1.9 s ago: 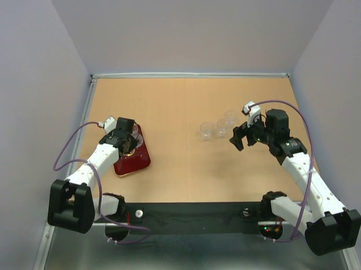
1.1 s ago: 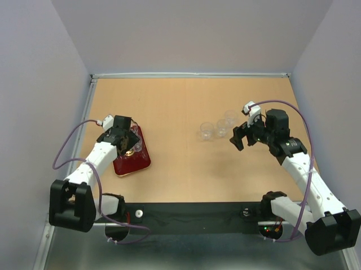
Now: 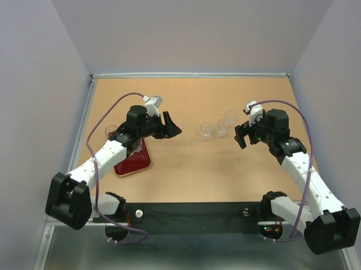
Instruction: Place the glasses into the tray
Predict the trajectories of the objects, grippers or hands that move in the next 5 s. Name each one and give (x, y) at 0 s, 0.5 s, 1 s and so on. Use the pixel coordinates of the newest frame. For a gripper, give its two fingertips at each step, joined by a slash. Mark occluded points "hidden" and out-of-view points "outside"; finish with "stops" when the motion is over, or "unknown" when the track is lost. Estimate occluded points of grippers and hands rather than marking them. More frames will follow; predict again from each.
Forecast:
clear glass: (207, 130) (207, 130) (203, 132) (195, 136) (174, 142) (146, 151) (127, 156) (120, 158) stops
robot's left gripper: (172, 130)/(181, 130) (196, 125)/(206, 125) (199, 124)/(205, 125) (199, 128)/(199, 128) (162, 140)/(162, 140) (131, 153)/(131, 153) (120, 160)/(120, 160) (111, 163)/(111, 162) (107, 166)/(113, 156) (101, 155)/(110, 143) (109, 127)/(124, 122)
robot's right gripper: (235, 137)/(250, 126) (236, 137)/(252, 127) (236, 137)/(253, 126) (237, 137)/(253, 126) (237, 136)/(254, 126) (237, 136)/(254, 126) (237, 136)/(254, 126) (238, 136)/(254, 126) (238, 136)/(255, 125) (237, 136)/(253, 126) (226, 128)/(238, 123)

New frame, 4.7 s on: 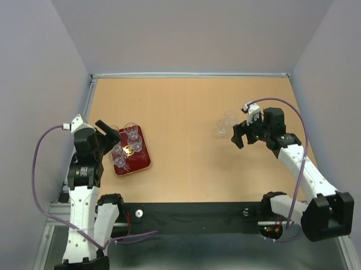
clear glass: (223, 128) (223, 128) (223, 128) (222, 130) (192, 140) (157, 151) (141, 155) (137, 154) (132, 161) stops
robot's left gripper: (104, 141)/(117, 131) (109, 126)/(125, 123) (104, 122)/(121, 119) (104, 122)/(121, 119) (95, 125)/(112, 119) (75, 141)/(88, 126) stops
robot's right gripper: (231, 139)/(246, 129) (227, 124)/(237, 122) (228, 125)/(234, 124) (228, 127)/(228, 127) (202, 134)/(203, 133) (154, 147)/(154, 146) (142, 148)/(143, 147) (141, 148)/(141, 148) (134, 155)/(134, 154) (134, 157)/(137, 149) (135, 142)/(139, 131)

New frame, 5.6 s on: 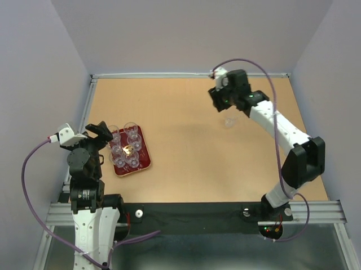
clear glass: (231, 119) (231, 119) (231, 119) (231, 118) (214, 124) (175, 138) (151, 148) (146, 148) (143, 150) stops
robot's right gripper: (212, 105)/(220, 99) (244, 103)/(253, 102) (235, 113)/(242, 113) (237, 115)/(239, 115) (226, 116)/(226, 116) (171, 134)/(171, 134) (152, 141)/(152, 141) (148, 140)/(148, 140) (145, 142)/(145, 142) (144, 146)/(146, 144) (142, 145)/(147, 139)

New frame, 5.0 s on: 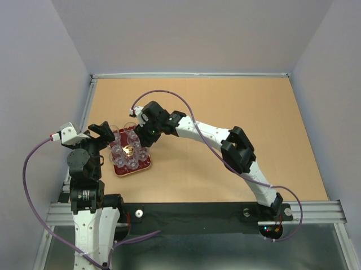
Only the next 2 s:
robot's left gripper: (88, 130)/(105, 121) (88, 130)/(105, 121) (95, 127)/(112, 120) (108, 123)/(125, 121) (106, 120)/(124, 119)
robot's right gripper: (142, 146)/(147, 139) (142, 137)/(147, 129) (167, 128)/(173, 115) (239, 110)/(260, 101) (269, 113)/(291, 118)

